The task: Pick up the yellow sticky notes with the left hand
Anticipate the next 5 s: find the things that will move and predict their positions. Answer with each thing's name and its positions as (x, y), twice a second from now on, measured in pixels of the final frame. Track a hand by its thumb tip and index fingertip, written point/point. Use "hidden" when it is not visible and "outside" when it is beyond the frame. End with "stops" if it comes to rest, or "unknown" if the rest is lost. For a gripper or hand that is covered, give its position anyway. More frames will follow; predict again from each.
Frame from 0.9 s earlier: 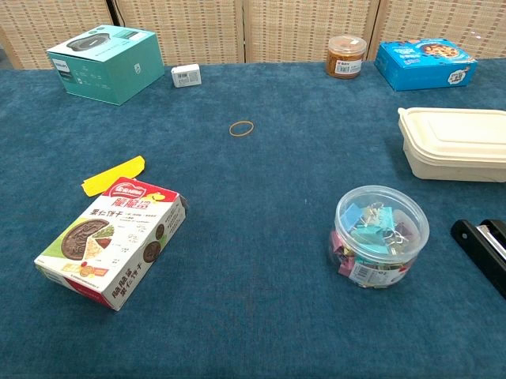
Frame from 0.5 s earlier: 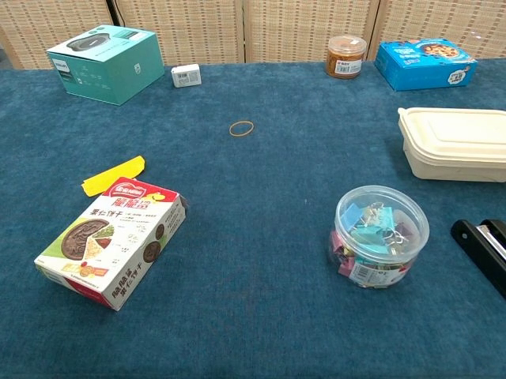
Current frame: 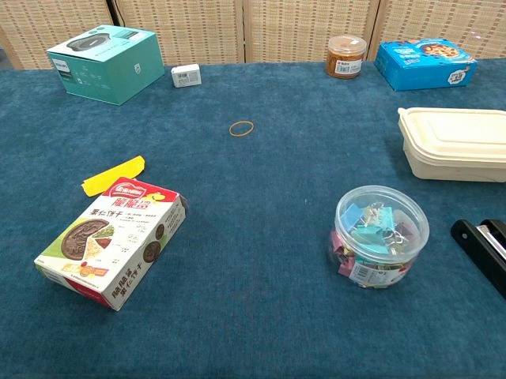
left robot hand: outside (0, 171)/(20, 81) (30, 183)/(53, 96) (66, 198)/(91, 115) (81, 200)/(104, 120) (98, 190)/(120, 111) (97, 192)/(119, 120) (101, 191)/(118, 142) (97, 184)/(111, 163) (97, 183)/(104, 176) (98, 177)/(103, 176)

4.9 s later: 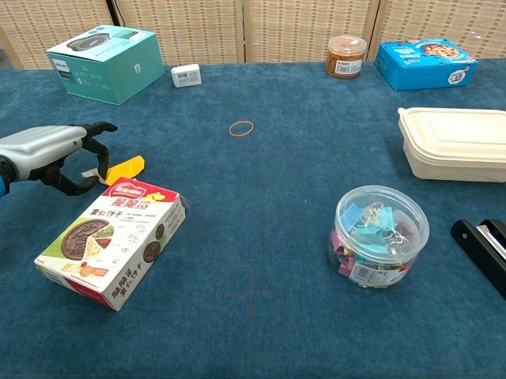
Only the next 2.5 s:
yellow sticky note strip: (115, 171) (117, 170) (132, 147) (135, 111) (53, 118) hidden
left robot hand: (97, 178)/(103, 177) (100, 171)/(106, 171) (124, 134)/(130, 134) (124, 89)/(131, 89) (35, 92)/(35, 90) outside

